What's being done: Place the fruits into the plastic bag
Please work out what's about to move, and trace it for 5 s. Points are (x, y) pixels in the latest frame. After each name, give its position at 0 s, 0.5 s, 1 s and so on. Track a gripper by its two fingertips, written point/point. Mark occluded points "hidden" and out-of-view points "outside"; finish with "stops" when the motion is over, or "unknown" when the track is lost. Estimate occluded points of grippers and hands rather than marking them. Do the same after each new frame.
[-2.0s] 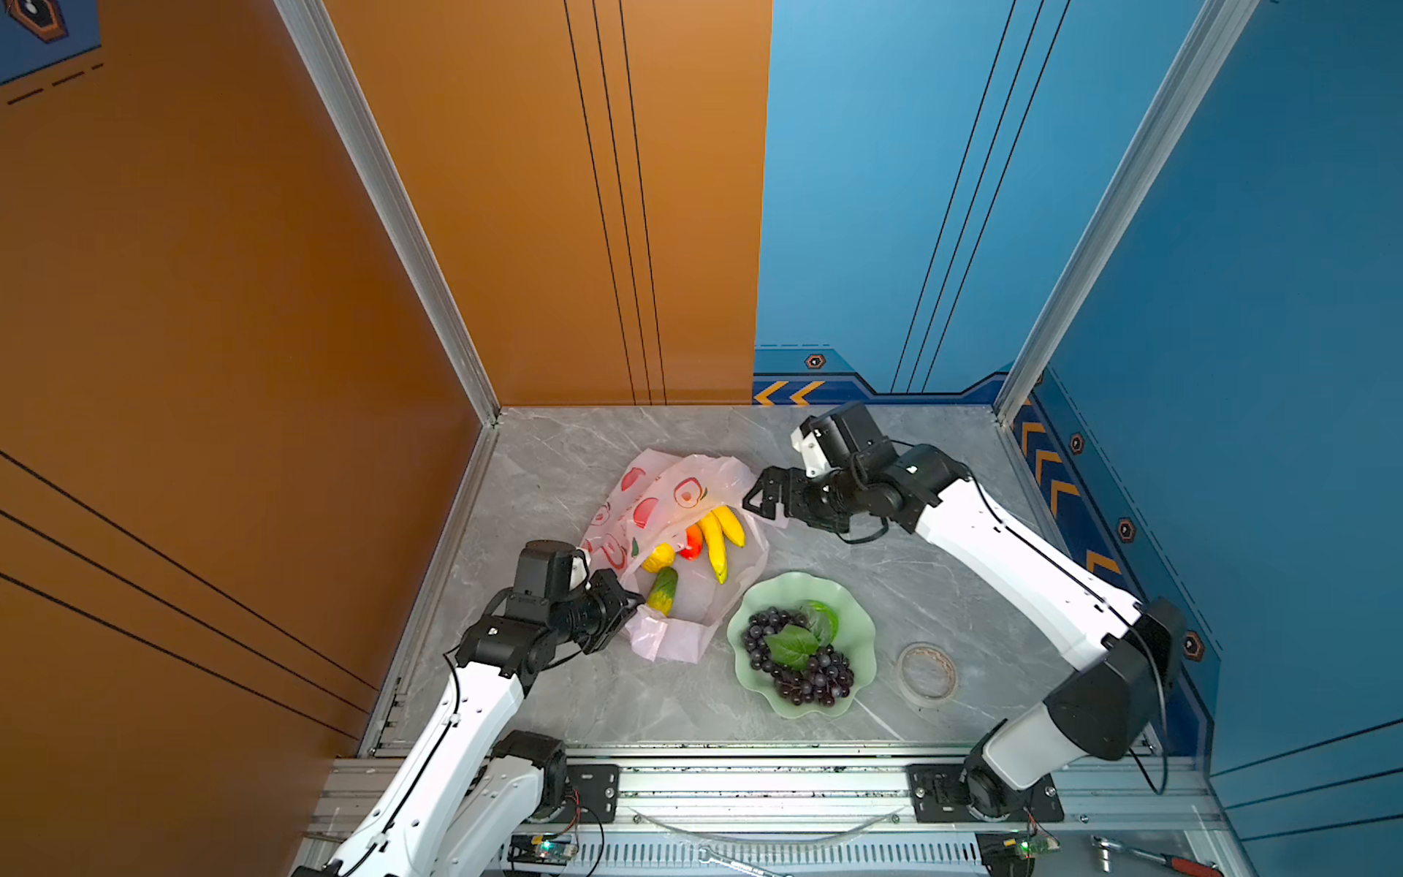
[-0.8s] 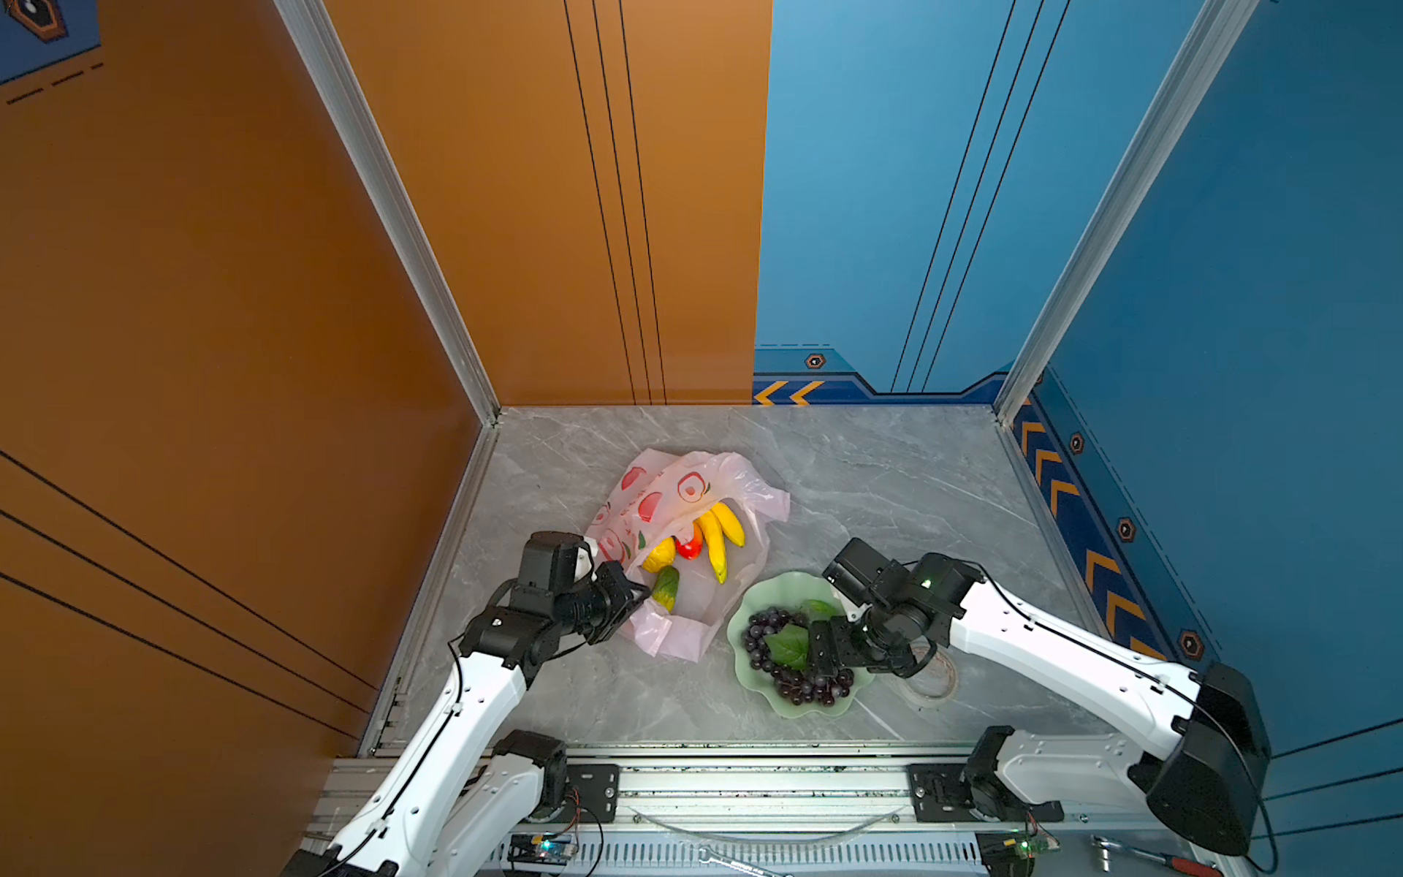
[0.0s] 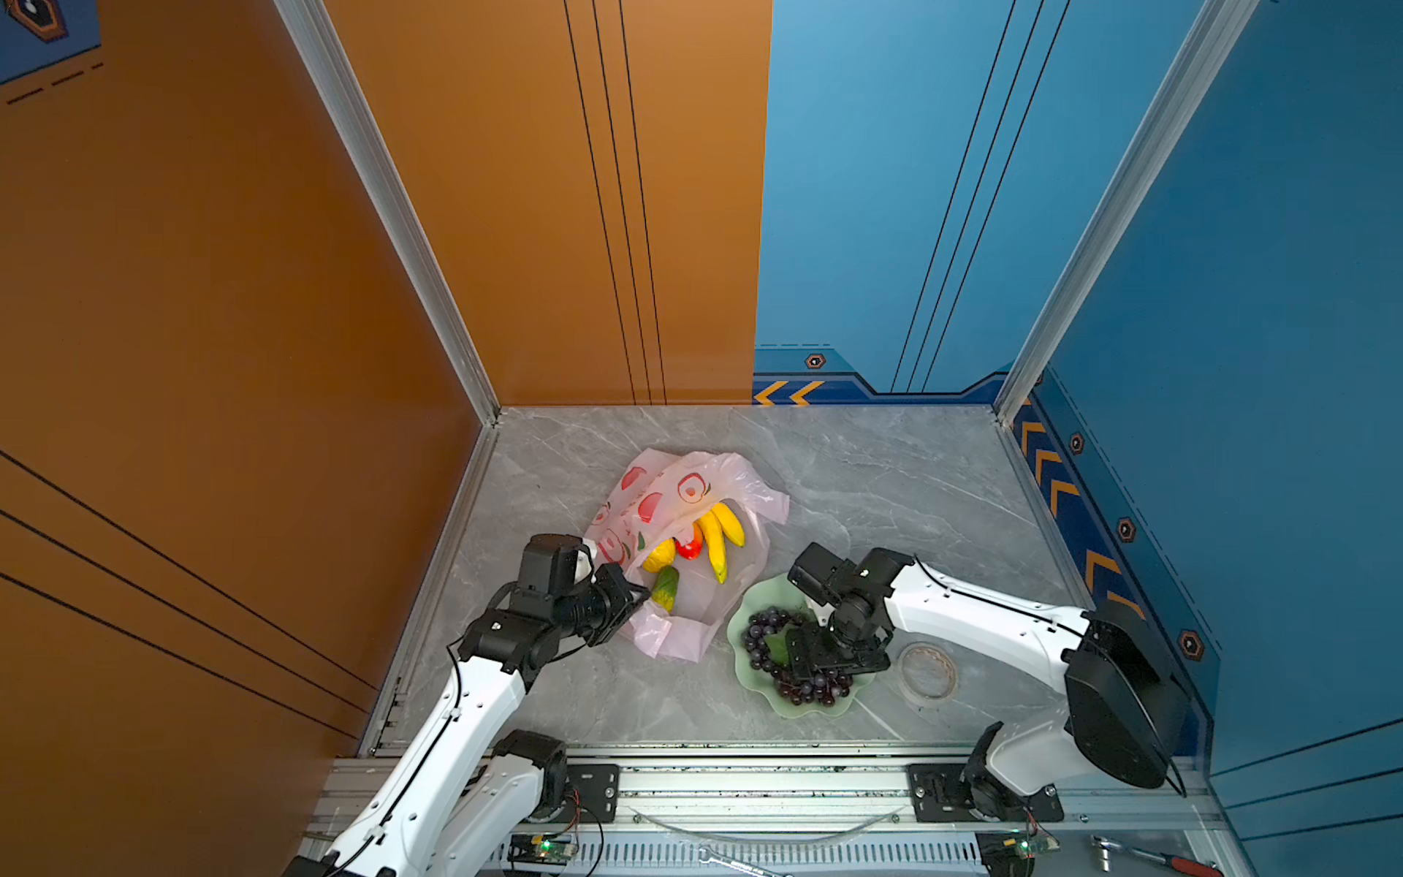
dark red grape bunch: (813, 680) (808, 685) (805, 686) (807, 682) (810, 680) (806, 654) (781, 606) (756, 558) (710, 551) (689, 574) (684, 585)
right gripper: (789, 651)/(802, 680) (794, 663)/(806, 680) (802, 664)/(810, 675) (809, 653)/(816, 662) (812, 648)/(819, 657) (806, 620)/(812, 629) (782, 571)/(788, 578) (758, 521)/(764, 527) (711, 517)/(718, 523) (688, 542)/(694, 547) (681, 556)/(687, 561)

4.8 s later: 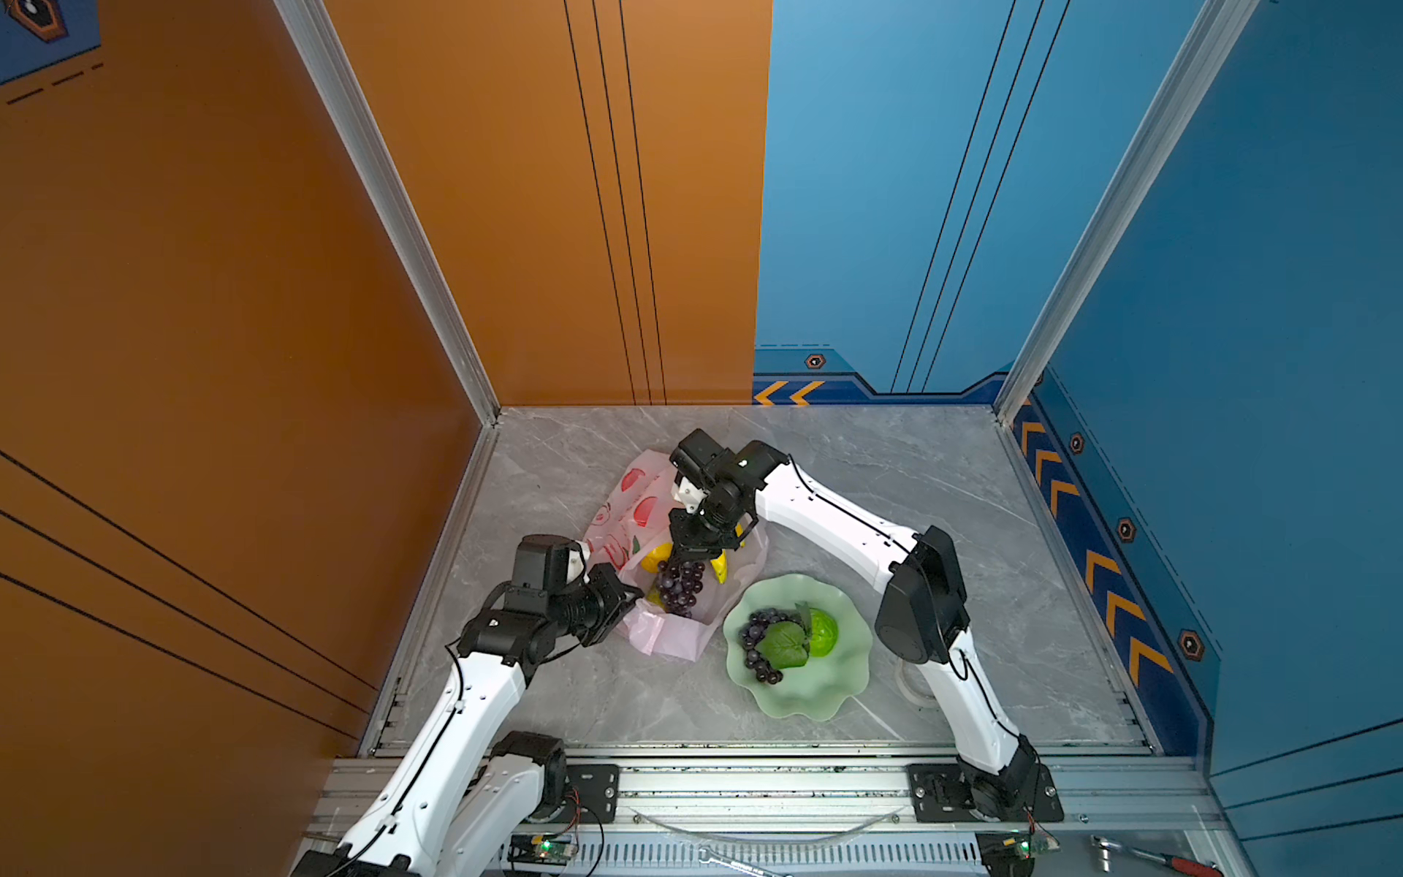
dark red grape bunch: (682, 583) (688, 589) (697, 595) (706, 599) stops
right gripper: (680, 553)/(686, 557) (683, 563)/(689, 568) (682, 573)/(695, 578) (675, 577)/(705, 585) (672, 558)/(708, 566) (713, 546)/(740, 559) (766, 593)/(790, 617) (782, 638)/(804, 666) (775, 639)/(790, 668) (763, 636)/(772, 664) (767, 636)/(773, 656)

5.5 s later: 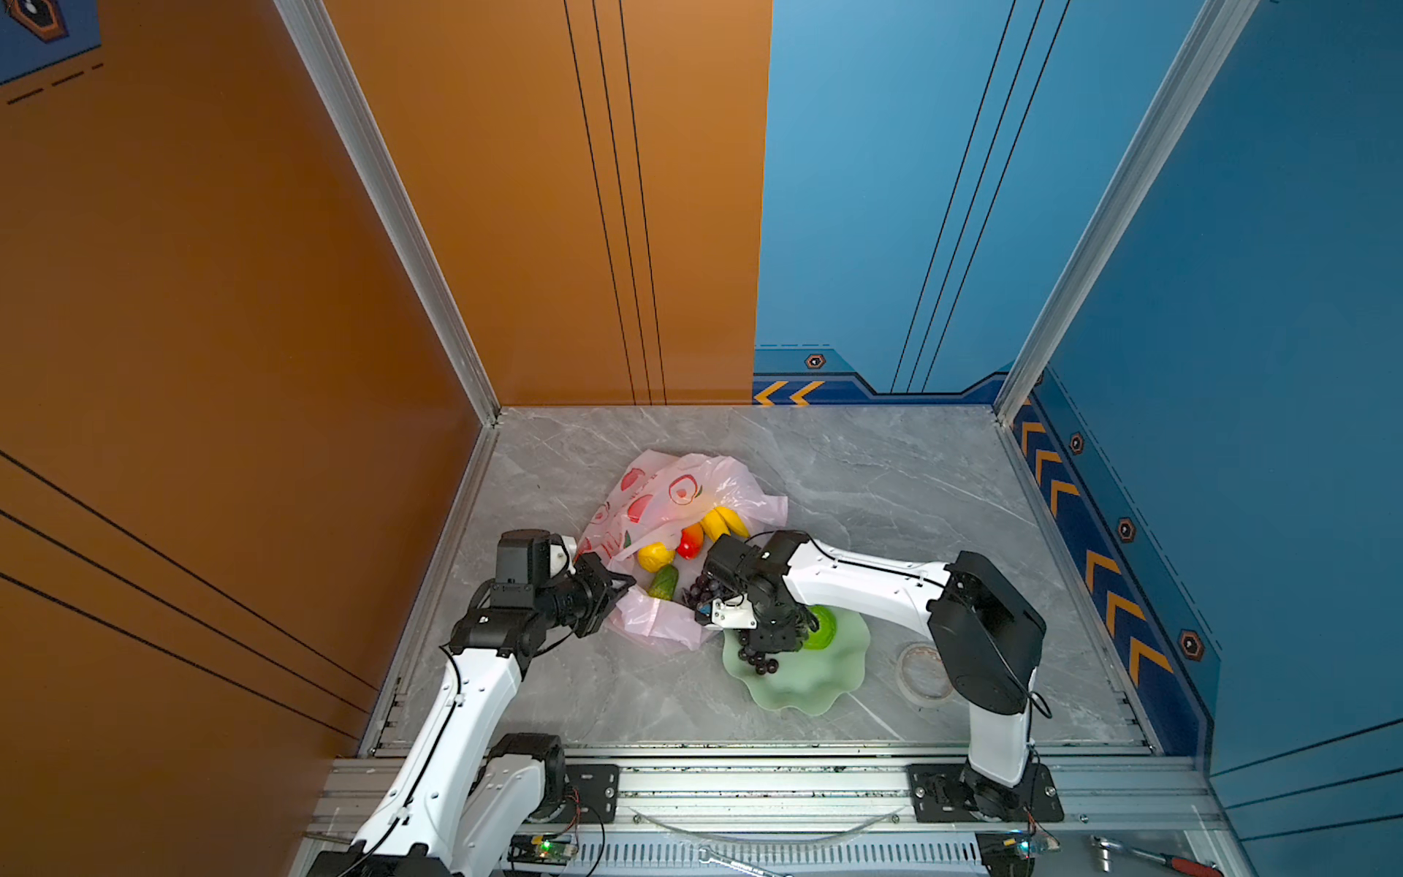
dark grape bunch with green leaf: (772, 638) (770, 632) (778, 621) (787, 603) (777, 563) (731, 532) (692, 550) (674, 565) (665, 572) (654, 570) (651, 570)
right gripper: (772, 636)/(774, 649) (778, 630)/(780, 643) (788, 619)/(788, 632) (802, 602)/(798, 615) (799, 565)/(793, 579) (753, 534)/(747, 548) (710, 548)/(704, 561) (686, 561)/(680, 573) (666, 567)/(660, 578) (644, 564)/(641, 577) (625, 562)/(641, 582)

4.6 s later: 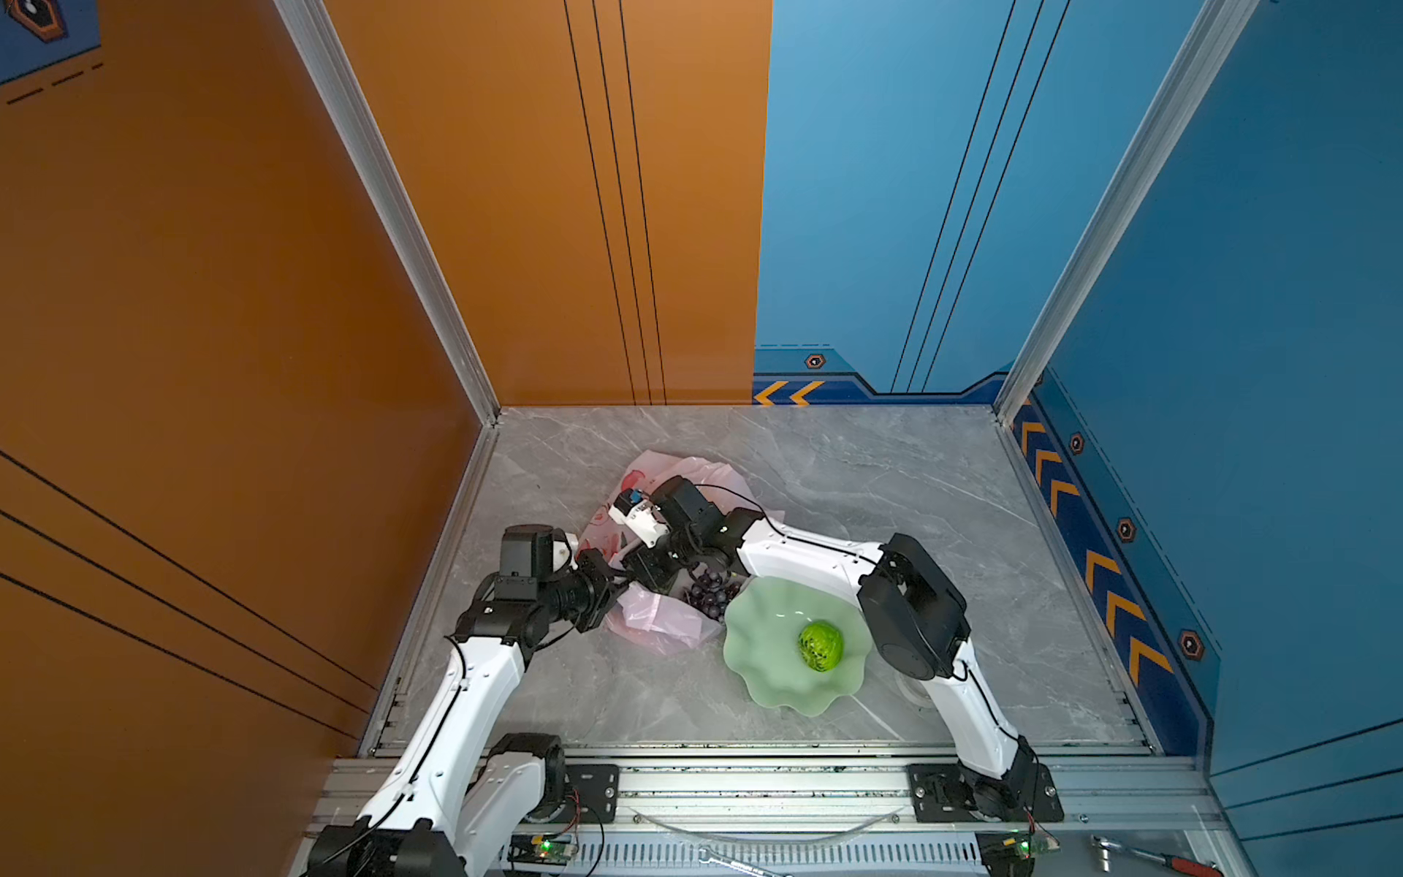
right gripper: (638, 563)/(636, 577) (621, 562)/(643, 584) (616, 561)/(645, 585) (625, 553)/(653, 579) (640, 539)/(666, 566) (660, 524)/(686, 555) (783, 484)/(799, 515) (866, 484)/(873, 515) (868, 548)/(864, 577) (809, 596)/(818, 636) (789, 656)/(846, 645)

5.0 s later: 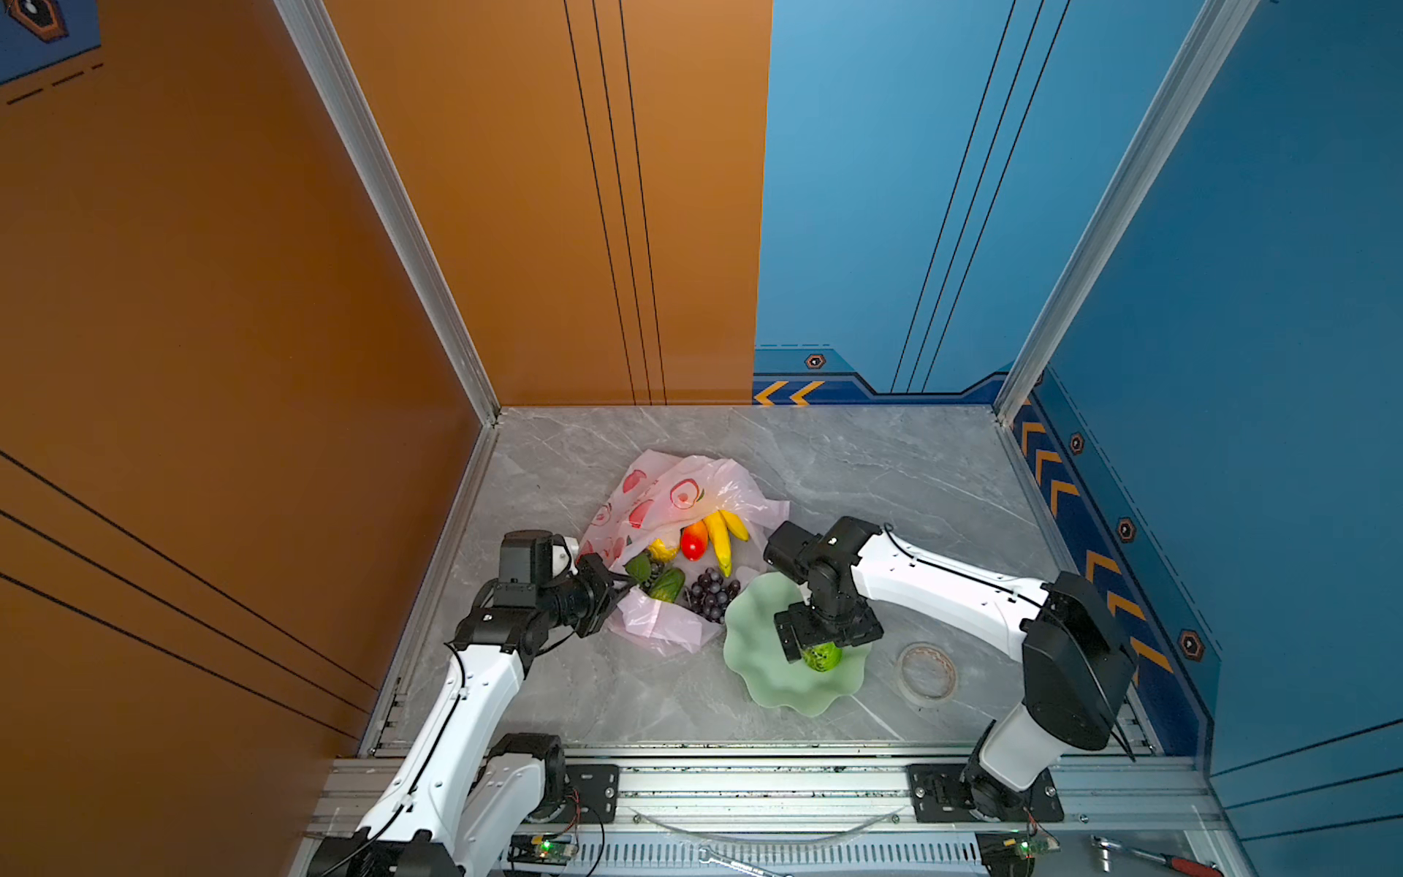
bumpy round green fruit: (820, 647) (820, 647) (818, 647) (813, 640) (791, 607) (762, 574) (723, 543) (703, 535) (700, 547) stops
right gripper: (789, 656)/(846, 645) (791, 657)/(846, 645) (794, 656)/(842, 645) (793, 647)/(834, 637) (773, 611)/(812, 605) (745, 573)/(780, 578) (705, 535)/(737, 556) (686, 524)/(716, 553) (684, 534)/(716, 563) (684, 544)/(719, 576) (680, 548)/(717, 584)

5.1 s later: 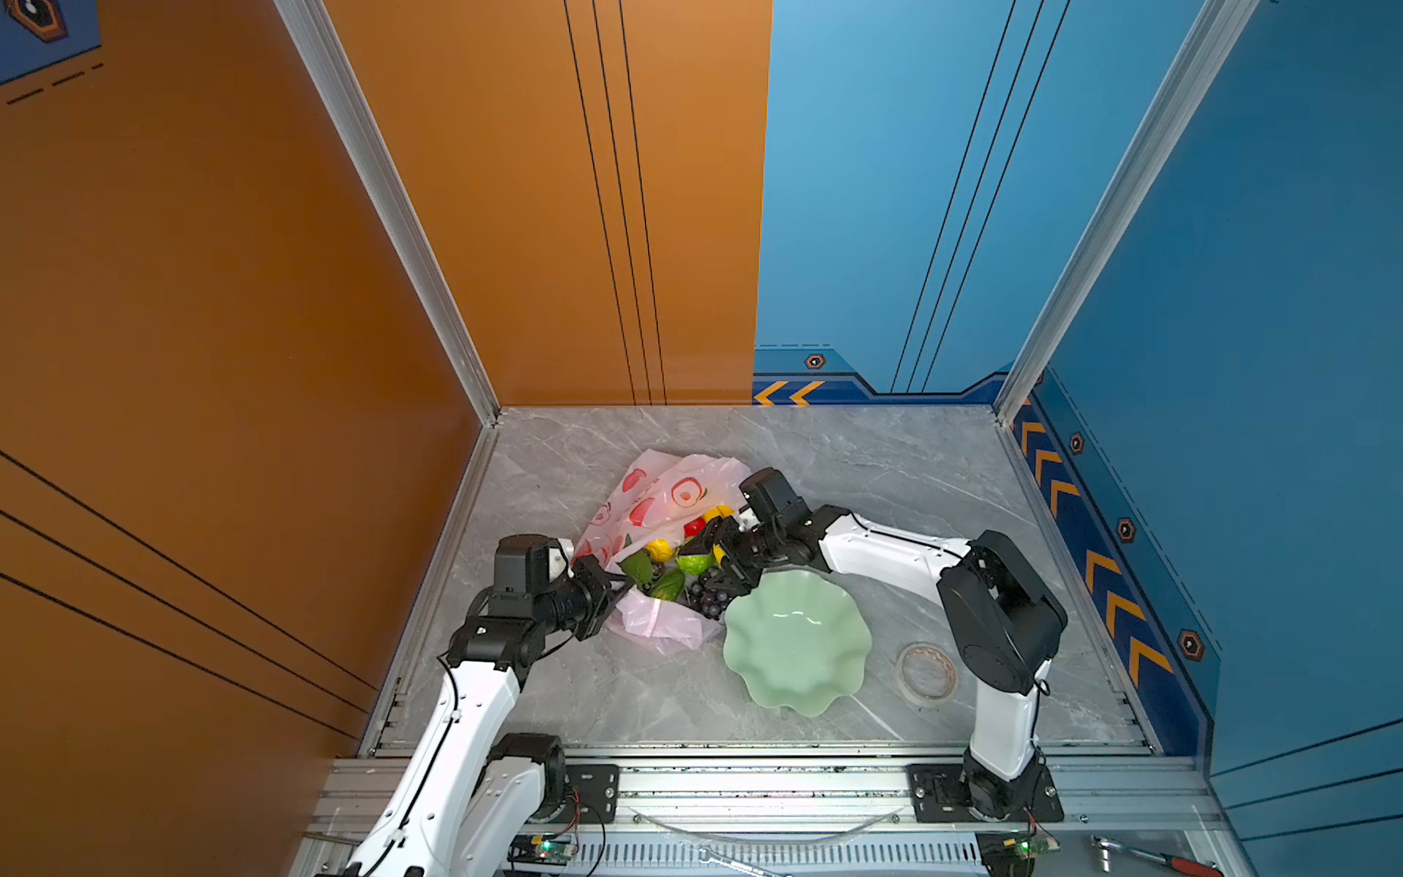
pink plastic bag: (677, 548) (677, 548) (677, 548) (677, 548) (677, 548) (677, 548) (677, 548) (677, 549) (676, 544) (675, 510) (671, 465)
bumpy round green fruit: (695, 557) (695, 557) (695, 557) (695, 557) (695, 557) (695, 557) (695, 557) (695, 557) (693, 555) (686, 533) (682, 500)
yellow bananas: (723, 537) (723, 537) (723, 537) (723, 537) (724, 537) (725, 539) (726, 540) (726, 542) (721, 533) (712, 501) (712, 467)
small red fruit: (695, 528) (695, 528) (695, 529) (695, 531) (695, 533) (695, 534) (695, 536) (695, 538) (695, 534) (687, 506) (680, 471)
yellow lemon: (660, 548) (660, 548) (660, 548) (660, 549) (660, 551) (660, 552) (660, 553) (660, 553) (658, 548) (658, 520) (662, 489)
green-yellow mango: (669, 585) (669, 585) (669, 585) (669, 585) (669, 586) (669, 587) (669, 588) (669, 588) (662, 595) (649, 610) hidden
left gripper: (631, 579)/(629, 583) (631, 579)/(629, 583) (631, 579)/(629, 583) (631, 579)/(629, 583) (632, 579)/(629, 583) (633, 580)/(631, 585) (634, 581)/(631, 585) (633, 581)/(630, 585) (627, 564)/(625, 569) (612, 504)/(609, 509) (590, 443)/(588, 449)
right gripper: (680, 548)/(717, 585) (680, 548)/(717, 585) (685, 546)/(719, 581) (710, 536)/(731, 569) (733, 523)/(742, 553) (749, 496)/(750, 524) (755, 483)/(750, 509) (749, 493)/(743, 515) (750, 484)/(748, 491) (744, 413)/(743, 419) (741, 357)/(743, 364)

